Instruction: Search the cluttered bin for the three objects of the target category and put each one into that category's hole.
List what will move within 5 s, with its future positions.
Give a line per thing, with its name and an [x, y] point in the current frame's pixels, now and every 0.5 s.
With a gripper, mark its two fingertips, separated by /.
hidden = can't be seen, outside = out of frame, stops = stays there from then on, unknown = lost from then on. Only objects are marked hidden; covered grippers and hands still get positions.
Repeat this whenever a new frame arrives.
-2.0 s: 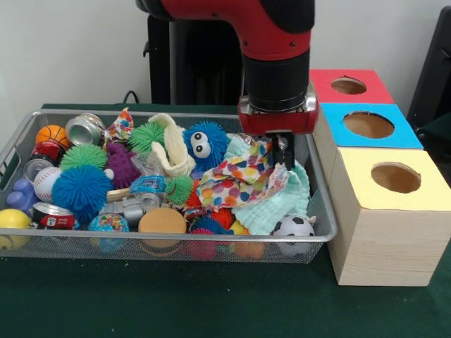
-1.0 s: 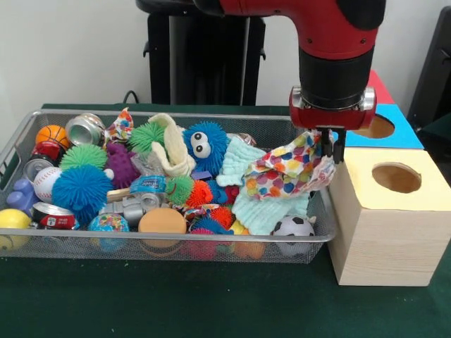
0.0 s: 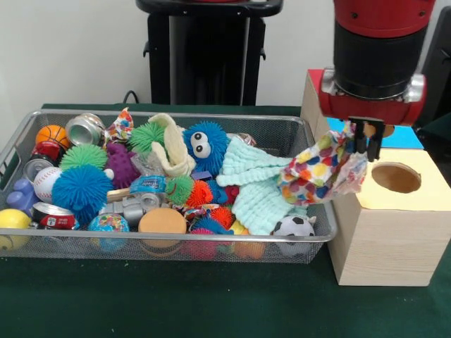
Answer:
crumpled polka-dot paper: [325, 169] [359, 168] [381, 169] [393, 169] [399, 175] [399, 177] [389, 178] [380, 180] [374, 183] [370, 179] [365, 168]
gripper: [359, 158]/[359, 158] [396, 163]/[396, 163] [426, 170]/[426, 170] [448, 174]/[448, 174] [448, 196]/[448, 196] [445, 206]/[445, 206] [433, 208]/[433, 208] [420, 211]/[420, 211] [411, 213]/[411, 213] [411, 210]/[411, 210] [408, 185]/[408, 185]

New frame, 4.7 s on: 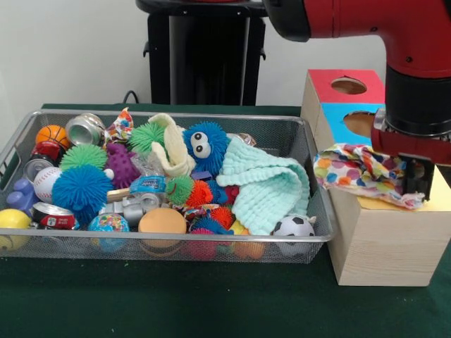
crumpled polka-dot paper: [369, 173] [362, 165] [358, 164] [361, 171] [366, 176] [367, 177] [367, 178] [367, 178] [367, 178] [366, 173] [366, 132]
wooden sorting box with three holes: [375, 181] [375, 181] [375, 181] [375, 181] [375, 181] [375, 181] [375, 181] [376, 182] [376, 182] [374, 179] [378, 161]
gripper: [411, 201]/[411, 201] [398, 179]/[398, 179] [385, 184]/[385, 184] [385, 201]/[385, 201] [386, 214]/[386, 214] [387, 218]/[387, 218] [388, 220]/[388, 220] [394, 221]/[372, 217] [394, 221]/[372, 217] [397, 202]/[375, 198] [407, 140]/[382, 135]

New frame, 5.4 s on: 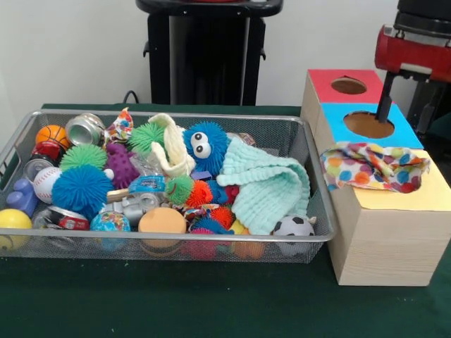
white paper sign reading Reset please: hidden hidden [250, 234] [190, 190] [193, 195] hidden hidden hidden hidden hidden hidden
gripper: [414, 126]/[383, 119] [420, 116]/[388, 110] [404, 108]/[370, 101] [346, 113]/[315, 105] [339, 120]/[309, 112] [351, 122]/[321, 115] [352, 123]/[322, 116] [351, 123]/[321, 116] [351, 125]/[321, 119] [354, 142]/[325, 135] [352, 152]/[325, 145]

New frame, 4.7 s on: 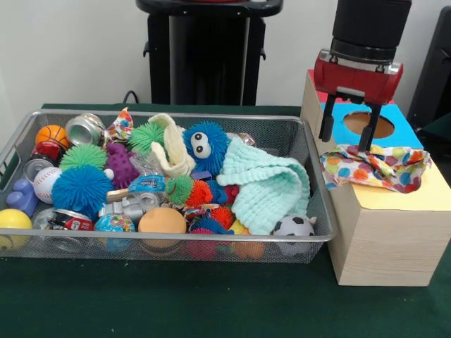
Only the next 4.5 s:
gripper: [353, 150]/[325, 143] [352, 153]/[325, 146] [354, 154]/[327, 147] [361, 154]/[332, 147] [378, 153]/[347, 146] [389, 153]/[357, 147] stops

